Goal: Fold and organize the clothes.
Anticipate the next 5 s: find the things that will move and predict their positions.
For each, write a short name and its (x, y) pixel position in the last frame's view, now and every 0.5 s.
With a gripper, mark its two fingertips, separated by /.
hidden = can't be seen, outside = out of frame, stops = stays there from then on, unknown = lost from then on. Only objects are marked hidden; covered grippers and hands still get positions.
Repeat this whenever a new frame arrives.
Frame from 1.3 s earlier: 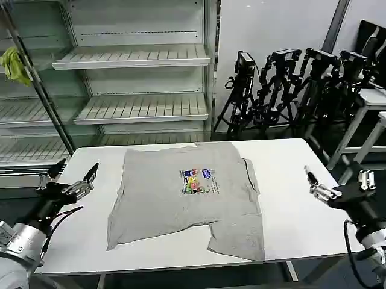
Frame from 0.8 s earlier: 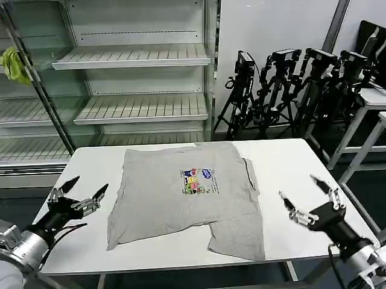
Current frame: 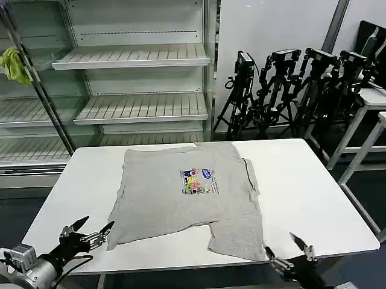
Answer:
gray printed T-shirt: (188, 197) (188, 197) (188, 197) (188, 197) (188, 197) (188, 197) (189, 198) (190, 199) (190, 192) (190, 185) (190, 180)
robot's left gripper: (90, 216)/(112, 220) (93, 228)/(114, 232) (100, 233)/(121, 237) (108, 232)/(128, 236) (116, 234)/(124, 235) (119, 237)/(120, 238) (117, 238)/(118, 238) (114, 235)/(116, 235) (116, 212)/(117, 212) (117, 193)/(119, 193) (118, 185)/(120, 185)
robot's right gripper: (259, 244)/(282, 237) (246, 256)/(268, 249) (242, 256)/(263, 250) (242, 251)/(264, 245) (250, 248)/(252, 248) (251, 250)/(251, 250) (257, 250)/(257, 250) (267, 241)/(267, 241) (266, 213)/(266, 213) (258, 196)/(258, 196) (256, 176)/(256, 176)

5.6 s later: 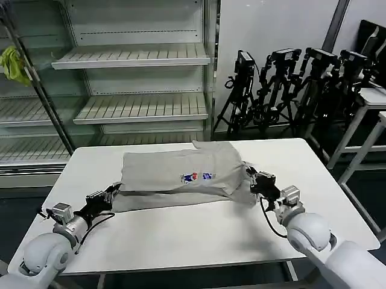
robot's left gripper: (118, 182)/(119, 182) (120, 182)/(121, 183) (121, 183)/(122, 184) (110, 181)/(129, 185) (105, 180)/(124, 184) (112, 200)/(131, 203) (110, 202)/(129, 205) (109, 202)/(128, 205) (117, 204)/(123, 205) (109, 200)/(128, 203) (116, 198)/(135, 202)
robot's right gripper: (242, 166)/(242, 166) (240, 165)/(240, 165) (243, 159)/(243, 159) (236, 160)/(253, 151) (246, 162)/(264, 154) (247, 186)/(266, 178) (244, 196)/(263, 188) (242, 198)/(260, 192) (248, 197)/(252, 195) (247, 201)/(266, 196) (261, 196)/(284, 192)

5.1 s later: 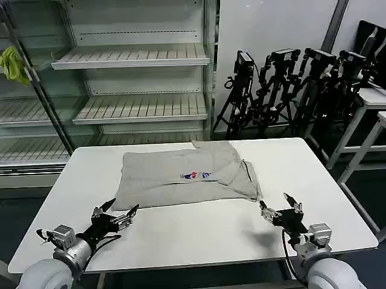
gray printed T-shirt: (188, 176) (188, 176) (188, 176) (188, 176) (187, 176) (186, 176) (188, 176) (189, 177) (191, 178) (194, 180) (196, 181)
robot's left gripper: (117, 197)/(137, 202) (117, 196)/(137, 200) (115, 200)/(134, 202) (109, 201)/(128, 203) (107, 202)/(125, 204) (114, 203)/(121, 204) (118, 205)/(119, 205) (120, 206)/(121, 207) (121, 208)/(122, 209) (121, 211)/(124, 212) (111, 207)/(130, 212)
robot's right gripper: (264, 195)/(286, 192) (272, 197)/(295, 194) (276, 199)/(298, 195) (266, 190)/(286, 183) (249, 190)/(267, 183) (242, 190)/(250, 187) (246, 190)/(246, 190) (247, 191)/(247, 191) (249, 192)/(249, 192) (253, 197)/(253, 197) (252, 201)/(252, 201)

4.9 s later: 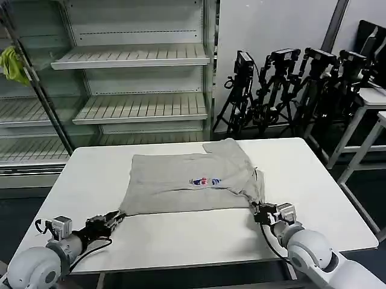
gray printed T-shirt: (196, 181) (195, 181) (195, 181) (195, 183) (196, 185) (198, 189) (200, 191) stops
robot's left gripper: (112, 208)/(130, 213) (111, 207)/(130, 211) (120, 207)/(128, 209) (124, 209)/(126, 209) (126, 211)/(127, 211) (123, 218)/(125, 218) (110, 216)/(129, 223) (110, 214)/(129, 220) (117, 213)/(136, 218) (130, 214)/(130, 215) (129, 215)/(130, 215)
robot's right gripper: (252, 201)/(252, 201) (250, 201)/(250, 201) (249, 203)/(249, 203) (250, 205)/(250, 205) (252, 207)/(252, 207) (258, 213)/(258, 213) (257, 217)/(257, 217) (256, 219)/(256, 219) (254, 221)/(254, 221) stops

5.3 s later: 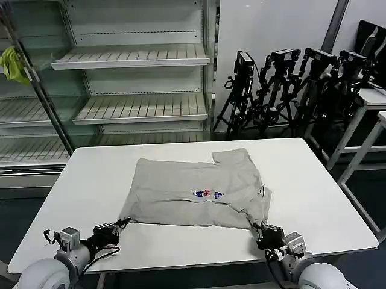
gray printed T-shirt: (198, 192) (197, 198) (198, 205) (199, 210) (199, 212) (199, 214) stops
robot's left gripper: (128, 216)/(129, 216) (127, 225)/(128, 225) (123, 239)/(124, 240) (121, 250)/(122, 250) (110, 248)/(131, 256) (106, 246)/(127, 255) (99, 216)/(121, 224) (104, 186)/(124, 190) (115, 172)/(133, 175) (125, 173)/(141, 175) (127, 178)/(143, 181)
robot's right gripper: (254, 223)/(254, 223) (260, 227)/(260, 227) (272, 222)/(272, 222) (274, 224)/(274, 224) (265, 234)/(285, 222) (267, 236)/(288, 224) (274, 206)/(296, 194) (262, 173)/(283, 168) (236, 157)/(254, 152) (229, 154)/(246, 149) (228, 158)/(244, 152)

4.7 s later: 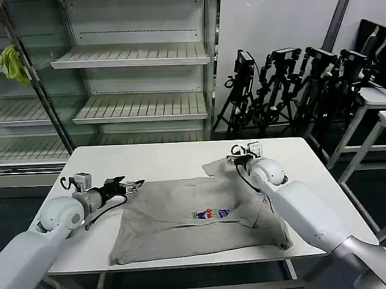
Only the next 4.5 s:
gray printed T-shirt: (200, 215) (200, 215) (200, 215) (200, 215) (200, 215) (200, 214) (200, 213) (201, 215) (202, 220) (202, 225)
robot's left gripper: (126, 175)/(143, 177) (126, 180)/(142, 183) (125, 181)/(142, 184) (131, 183)/(134, 183) (132, 184)/(134, 184) (133, 183)/(135, 183) (131, 178)/(133, 178) (126, 180)/(128, 181) (127, 195)/(129, 195) (129, 202)/(131, 203)
robot's right gripper: (230, 155)/(246, 151) (228, 160)/(244, 155) (229, 162)/(245, 157) (235, 161)/(235, 161) (236, 162)/(236, 162) (237, 160)/(237, 160) (239, 152)/(239, 152) (255, 155)/(255, 155) (261, 176)/(261, 176) (261, 188)/(261, 188)

